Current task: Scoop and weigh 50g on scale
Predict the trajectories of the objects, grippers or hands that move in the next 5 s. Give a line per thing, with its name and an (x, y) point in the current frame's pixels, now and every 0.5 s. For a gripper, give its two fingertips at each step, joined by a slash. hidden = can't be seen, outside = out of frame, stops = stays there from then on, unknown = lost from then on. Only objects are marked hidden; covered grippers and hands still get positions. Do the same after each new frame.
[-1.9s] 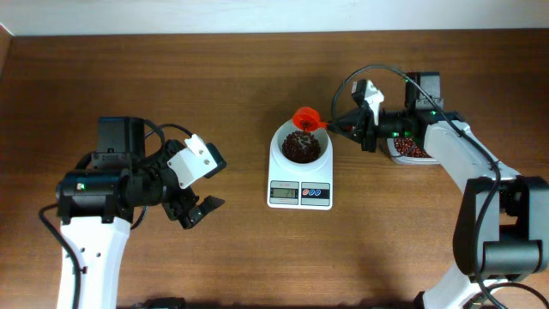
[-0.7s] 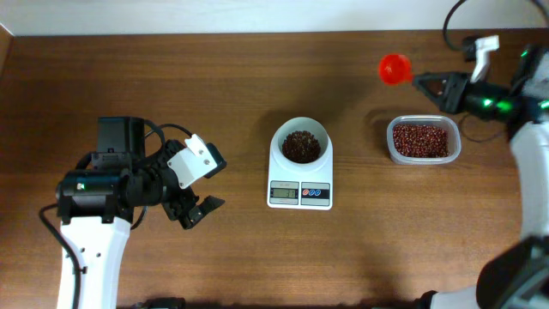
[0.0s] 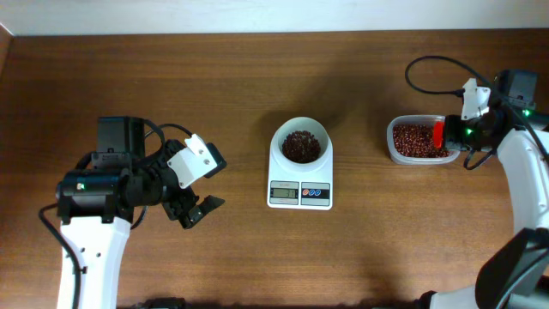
red measuring scoop: (443, 134) (443, 133) (442, 132) (442, 130) (368, 123) (321, 132) (321, 129) (320, 128) (316, 129) (320, 133) (321, 136)
robot's right gripper: (445, 136)/(446, 136) (421, 139)/(421, 139) (443, 140)/(443, 140) (450, 135)/(450, 135) (381, 123)/(381, 123) (326, 132)/(326, 132) (329, 129)/(330, 129) (328, 131)/(328, 131) (323, 129)/(323, 129) (325, 133)/(325, 133) (326, 134)/(326, 134)

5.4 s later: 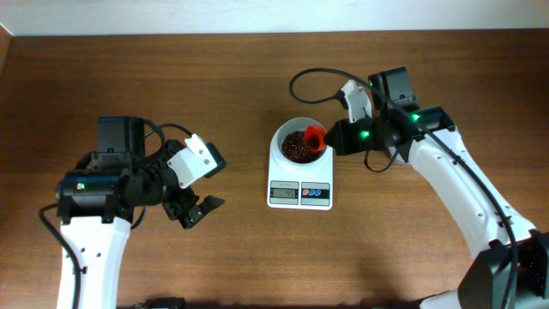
red measuring scoop: (323, 138) (322, 135) (321, 132) (324, 130) (324, 129) (322, 127) (318, 127) stops
robot's right gripper: (326, 139)/(326, 139) (323, 136)/(323, 136) (326, 135)/(326, 135) (329, 131)/(329, 131) (326, 129)/(326, 129) (322, 129)/(322, 129) (319, 126)/(320, 126) (322, 128)/(322, 128) (324, 131)/(324, 131) (320, 130)/(320, 130) (320, 129)/(320, 129)

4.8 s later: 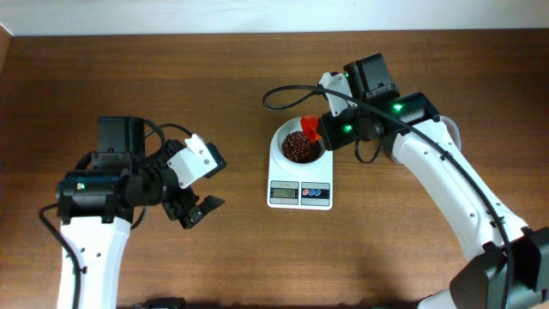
red measuring scoop: (317, 128) (317, 126) hidden (429, 129) (429, 129) (428, 130) (392, 125) (332, 117) (324, 118) stops
robot's right gripper: (320, 129)/(320, 129) (320, 127)/(320, 127) (323, 123)/(323, 123) (438, 124)/(439, 124) (413, 133)/(413, 133) (429, 139)/(429, 139) (418, 119)/(418, 120) (329, 118)/(329, 118) stops

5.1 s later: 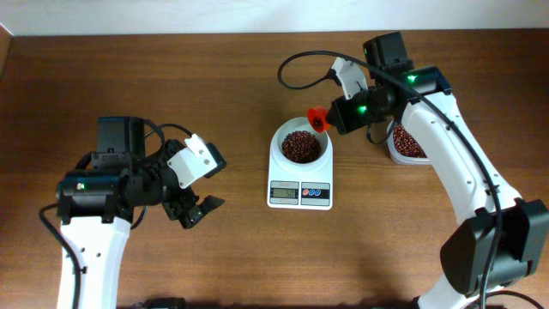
red measuring scoop: (325, 118) (329, 124) (408, 128) (445, 130) (432, 126) (415, 163) (400, 209) (399, 216) (396, 222) (395, 229) (395, 230)
robot's right gripper: (329, 118)/(329, 118) (331, 122)/(331, 122) (414, 127)/(414, 127) (449, 129)/(449, 129) (450, 111)/(451, 111) (440, 165)/(440, 165) (399, 210)/(399, 210) (393, 219)/(399, 226) (389, 233)/(399, 244) (383, 215)/(407, 242) (392, 199)/(403, 207)

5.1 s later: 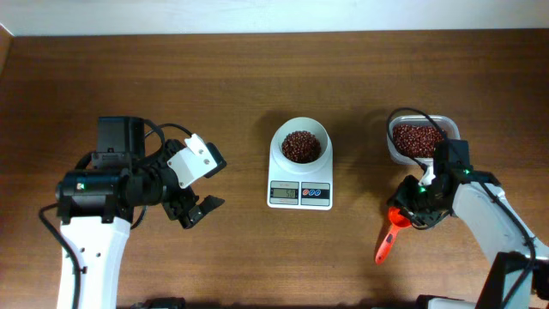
red measuring scoop: (395, 230) (412, 225) (437, 221) stops
robot's right gripper: (389, 203)/(399, 212) (402, 201)/(402, 201) (417, 200)/(418, 200) (409, 204)/(424, 206) (412, 166)/(456, 174) (418, 158)/(467, 165) (411, 177)/(459, 177) (385, 220)/(427, 206) (372, 207)/(409, 188) (385, 197)/(430, 182) (398, 197)/(446, 187)

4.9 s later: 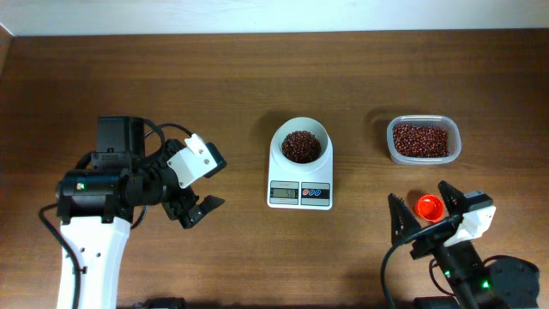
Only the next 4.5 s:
robot's right gripper: (393, 194)/(439, 182) (406, 201)/(455, 193) (397, 186)/(443, 177) (398, 185)/(446, 175) (395, 186)/(443, 175) (392, 184)/(439, 171) (386, 189)/(430, 183) (387, 190)/(432, 182) (391, 188)/(436, 183) (391, 188)/(436, 183)

